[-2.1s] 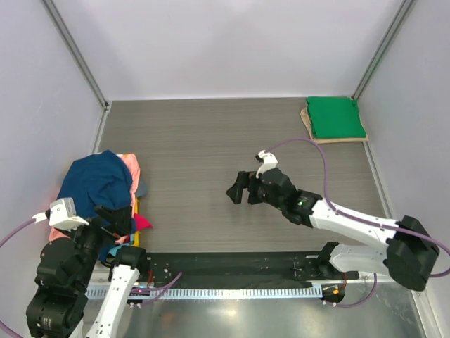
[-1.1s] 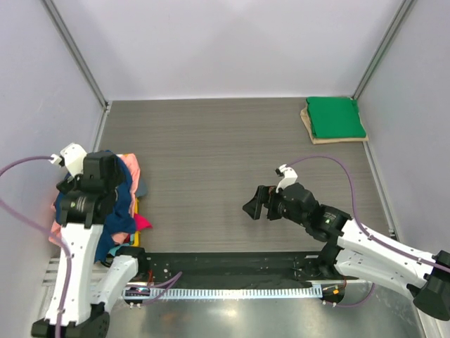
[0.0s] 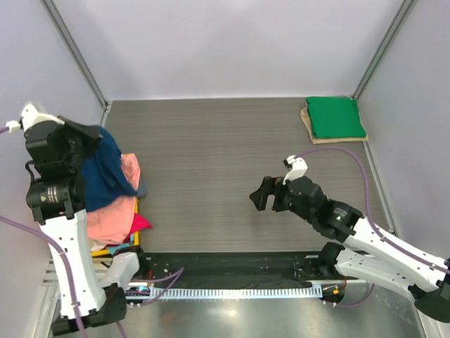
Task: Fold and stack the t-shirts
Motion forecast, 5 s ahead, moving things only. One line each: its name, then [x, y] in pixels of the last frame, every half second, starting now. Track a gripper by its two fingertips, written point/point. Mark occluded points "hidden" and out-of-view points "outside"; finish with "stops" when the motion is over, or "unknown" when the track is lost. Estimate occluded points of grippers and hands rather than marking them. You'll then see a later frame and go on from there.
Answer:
dark blue printed t-shirt: [104, 171] [221, 145] [243, 163] [232, 180] [232, 180] [232, 180] [233, 180] [236, 180] stops
robot's left gripper: [98, 126]/[99, 126] [199, 102]/[199, 102] [225, 140]/[244, 137] [174, 177]/[193, 170] [157, 203]/[170, 190] [165, 197]/[174, 185] [169, 185]/[169, 185] [144, 156]/[144, 156] [148, 170]/[149, 170] [153, 184]/[153, 184] [153, 184]/[153, 184]
robot's right gripper: [251, 195]/[273, 192] [281, 165]/[306, 165] [286, 176]/[313, 177] [262, 206]/[286, 206] [264, 201]/[288, 205] [271, 197]/[289, 205] [273, 194]/[273, 194] [296, 170]/[296, 170] [293, 156]/[316, 165] [263, 226]/[281, 230] [251, 223]/[264, 227]

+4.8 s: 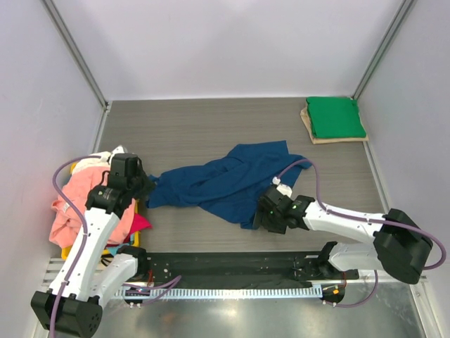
dark blue printed t-shirt: [238, 183] [238, 183] [228, 181] [243, 189] [243, 175] [243, 175] [243, 176] [241, 169] [233, 159] [229, 154] [229, 154]
robot's left gripper: [153, 184]/[153, 184] [153, 185]/[153, 185] [136, 164]/[136, 164] [101, 144]/[101, 144] [165, 84]/[168, 83] [166, 136]/[185, 125] [185, 162]/[204, 157] [185, 139]/[203, 133] [170, 122]/[189, 114] [176, 140]/[201, 133] [171, 218]/[192, 207]
robot's right gripper: [253, 225]/[268, 229] [257, 223]/[257, 223] [286, 177]/[286, 177] [358, 161]/[358, 161] [319, 107]/[319, 107] [280, 134]/[303, 142] [278, 158]/[300, 166] [271, 156]/[292, 163] [260, 140]/[279, 150] [288, 145]/[309, 158] [303, 173]/[319, 188]

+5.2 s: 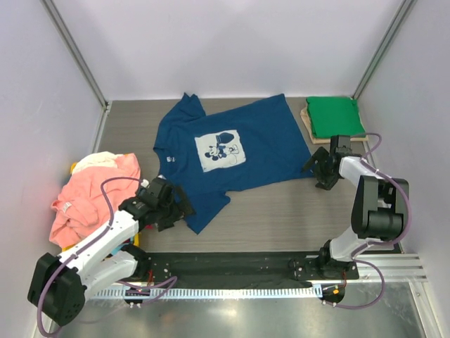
robot's left gripper: [174, 224]/[194, 212] [188, 230]/[205, 222] [200, 224]/[201, 223] [192, 208]/[193, 208] [175, 199]/[175, 199] [176, 162]/[176, 162] [171, 142]/[173, 142] [157, 167]/[176, 156] [160, 184]/[177, 172] [164, 177]/[173, 169] [164, 153]/[164, 153]
robot's right gripper: [302, 172]/[316, 185] [304, 167]/[308, 171] [305, 170]/[305, 170] [306, 186]/[306, 186] [308, 190]/[308, 190] [307, 160]/[307, 160] [299, 142]/[304, 147] [300, 154]/[314, 167] [298, 168]/[310, 179] [302, 163]/[303, 163] [308, 151]/[308, 151]

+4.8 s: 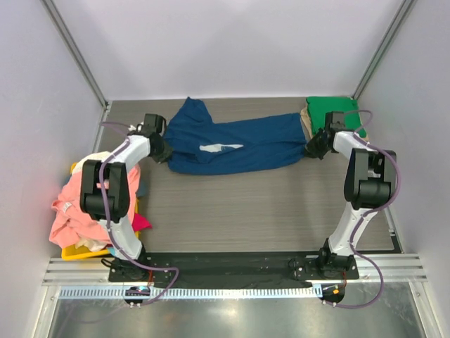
dark blue printed t-shirt: [229, 143] [232, 166] [233, 175] [233, 178] stops
robot's left gripper: [168, 159]/[168, 159] [164, 193]/[165, 192] [162, 199]/[164, 197] [149, 189]/[165, 175] [167, 135]/[183, 126] [186, 122]/[198, 115] [197, 124]/[197, 124] [197, 124]/[197, 124] [197, 124]/[197, 124] [192, 129]/[192, 129] [183, 131]/[183, 131]
robot's right gripper: [303, 154]/[304, 154] [309, 182]/[309, 182] [315, 199]/[316, 201] [315, 186]/[328, 204] [303, 167]/[320, 180] [292, 171]/[309, 181] [291, 158]/[309, 168] [294, 140]/[308, 147] [302, 144]/[308, 147] [304, 144]/[304, 145] [309, 145]/[309, 145]

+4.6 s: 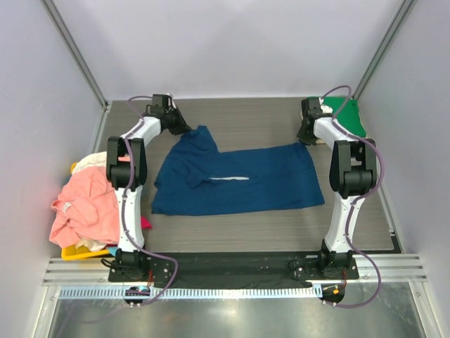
dark blue printed t-shirt: [233, 178] [236, 181] [238, 184] [237, 186] [237, 187] [239, 182] [240, 187] stops
robot's left gripper: [191, 129]/[191, 129] [182, 135]/[182, 135] [169, 155]/[169, 154] [162, 205]/[174, 196] [169, 197]/[180, 189] [192, 172]/[200, 165] [218, 128]/[232, 122] [178, 141]/[198, 136] [147, 191]/[170, 186] stops
robot's right gripper: [304, 143]/[304, 143] [309, 148]/[309, 148] [312, 152]/[312, 153] [305, 165]/[324, 176] [283, 159]/[300, 166] [271, 190]/[287, 197] [246, 220]/[266, 225] [239, 145]/[260, 149] [219, 133]/[236, 131] [228, 133]/[228, 133] [215, 137]/[215, 137]

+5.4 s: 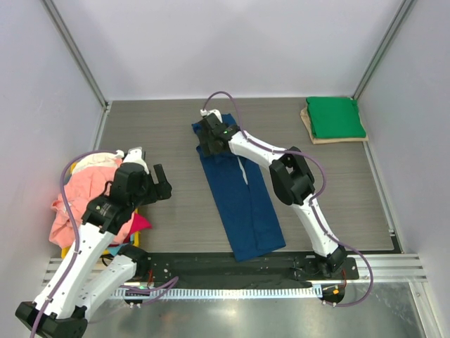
dark blue printed t-shirt: [240, 189] [240, 188] [236, 180] [243, 163] [244, 159] [244, 159] [244, 159] [244, 159] [244, 161] [244, 162] [242, 166]
robot's left gripper: [148, 191]/[170, 186] [148, 191]/[170, 186] [148, 191]/[171, 186] [149, 191]/[172, 187] [180, 201]/[198, 195] [206, 211]/[221, 207] [216, 213]/[225, 210] [221, 213]/[225, 212] [221, 216]/[221, 215] [221, 216]/[221, 215] [216, 222]/[216, 222]
robot's right gripper: [208, 152]/[224, 147] [204, 140]/[221, 136] [205, 127]/[220, 129] [234, 102]/[248, 114] [233, 116]/[253, 123] [264, 206]/[283, 212] [252, 218]/[263, 221] [253, 218]/[260, 221] [259, 221]/[266, 224] [264, 223]/[266, 223] [269, 226]/[269, 226]

